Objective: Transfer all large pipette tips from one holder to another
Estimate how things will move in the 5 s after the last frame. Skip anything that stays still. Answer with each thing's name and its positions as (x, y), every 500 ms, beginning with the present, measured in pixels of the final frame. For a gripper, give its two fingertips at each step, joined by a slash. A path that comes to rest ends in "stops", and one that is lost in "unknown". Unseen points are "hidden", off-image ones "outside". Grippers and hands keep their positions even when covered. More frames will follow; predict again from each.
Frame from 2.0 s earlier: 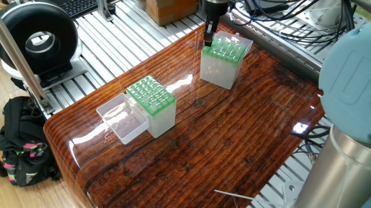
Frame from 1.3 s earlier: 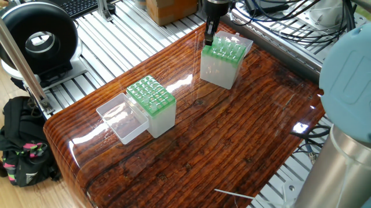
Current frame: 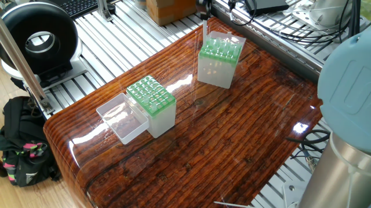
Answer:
large translucent pipette tip: (205, 36) (195, 35) (185, 40) (185, 40) (184, 41) (184, 41) (140, 53) (134, 63) (136, 71) (137, 74) (137, 74)
gripper: (201, 18)/(202, 18) (198, 14)/(198, 14) (195, 16)/(195, 16) (186, 22)/(186, 22) (185, 23)/(185, 23) (181, 17)/(181, 17) (159, 16)/(159, 16) (139, 32)/(140, 32) (133, 44)/(133, 44) (134, 52)/(134, 52) (135, 56)/(136, 56)

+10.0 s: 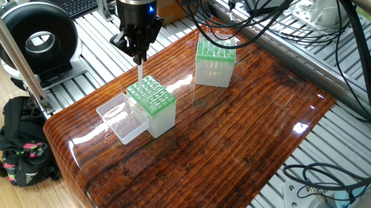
gripper: (139, 62)/(139, 62) (138, 61)/(138, 61) (136, 62)/(136, 61) (136, 63)/(136, 63) (135, 64)/(136, 64) (132, 63)/(132, 63) (129, 64)/(132, 61) (127, 66)/(133, 61) (125, 68)/(135, 60) (123, 71)/(138, 58) (121, 73)/(138, 59)

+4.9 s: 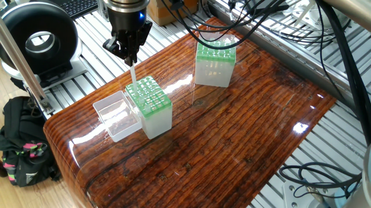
large translucent pipette tip: (134, 80) (134, 80) (132, 83) (132, 84) (134, 99) (135, 106) stops
gripper: (125, 68)/(135, 60) (123, 70)/(137, 58) (122, 73)/(138, 59) (122, 72)/(135, 61) (131, 64)/(132, 63) (123, 67)/(139, 55) (123, 66)/(136, 55) (127, 52)/(138, 43) (148, 34)/(156, 25) (167, 27)/(173, 18) (182, 25)/(186, 16)

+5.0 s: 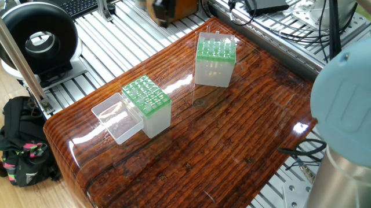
gripper: (182, 25)/(187, 16) (188, 32)/(192, 23) (188, 37)/(191, 29) (188, 31)/(191, 23) (189, 28)/(193, 19) (189, 27)/(194, 20) (190, 31)/(195, 24) (194, 37)/(199, 31) (195, 42)/(200, 36) (198, 44)/(203, 39) (199, 44)/(203, 39)

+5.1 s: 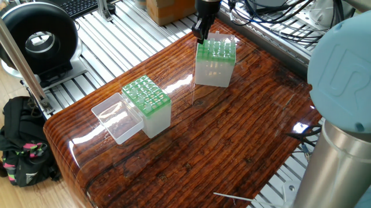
large translucent pipette tip: (201, 57) (201, 57) (201, 57) (201, 57) (199, 49) (199, 49) (199, 49) (199, 49) (186, 17) (182, 8) (164, 7)
gripper: (198, 44)/(202, 39) (199, 43)/(202, 40) (200, 42)/(201, 41) (200, 39)/(200, 38) (197, 30)/(198, 30) (195, 12)/(196, 12) outside outside outside outside outside

